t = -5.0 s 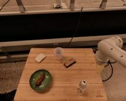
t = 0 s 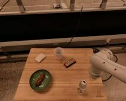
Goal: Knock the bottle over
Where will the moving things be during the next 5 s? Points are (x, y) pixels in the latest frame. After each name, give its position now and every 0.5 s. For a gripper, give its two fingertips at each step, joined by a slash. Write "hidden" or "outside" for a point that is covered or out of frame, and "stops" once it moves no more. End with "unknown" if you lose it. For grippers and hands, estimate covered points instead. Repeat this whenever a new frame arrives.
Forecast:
small white bottle: (82, 87) (82, 88) (81, 88) (81, 88) (81, 88) (81, 88) (80, 88) (80, 88) stops
robot's right gripper: (91, 80)/(90, 79) (90, 81)/(89, 80) (88, 82)/(88, 81) (86, 82)/(85, 81) (84, 83)/(83, 82) (81, 83)/(81, 82) (78, 83)/(78, 82) (76, 83)/(76, 81) (75, 82)/(74, 81) (74, 82)/(73, 81) (74, 82)/(73, 81)

